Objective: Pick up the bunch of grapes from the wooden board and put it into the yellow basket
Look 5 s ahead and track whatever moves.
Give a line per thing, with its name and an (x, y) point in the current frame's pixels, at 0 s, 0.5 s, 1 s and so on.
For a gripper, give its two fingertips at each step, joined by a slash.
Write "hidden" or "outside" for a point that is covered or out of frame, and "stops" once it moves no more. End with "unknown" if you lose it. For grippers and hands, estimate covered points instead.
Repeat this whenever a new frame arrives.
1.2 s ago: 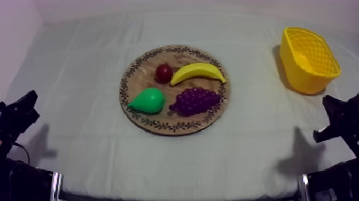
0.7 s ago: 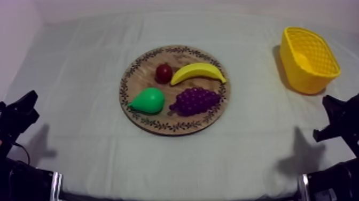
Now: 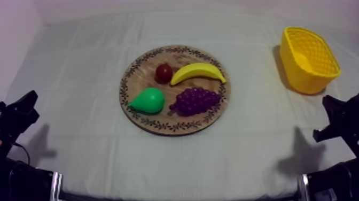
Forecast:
robot's right gripper: (328, 101)/(329, 101) (328, 101)/(329, 101) (338, 78)/(338, 78) (326, 10)/(327, 9) outside (229, 4)/(230, 4) (207, 33)/(207, 32) (200, 55)/(203, 31) (196, 75)/(203, 39) (199, 98)/(202, 64) (199, 111)/(200, 79)

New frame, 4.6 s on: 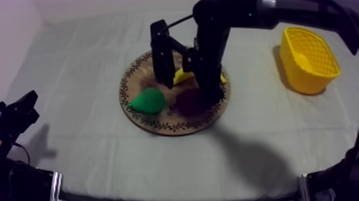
purple grape bunch: (196, 102) (196, 102) (196, 93) (207, 64) (248, 19) (298, 4) (318, 19) (316, 36) (312, 52) (307, 68) (307, 68)
robot's right gripper: (200, 101)/(202, 68) (198, 112)/(199, 80) (197, 106)/(198, 83) (205, 80)/(208, 56) (242, 20)/(254, 0) (292, 1)/outside (315, 16)/(335, 17) (304, 43)/(323, 44) (300, 43)/(326, 43) (322, 21)/(345, 21) (333, 34)/(353, 33)

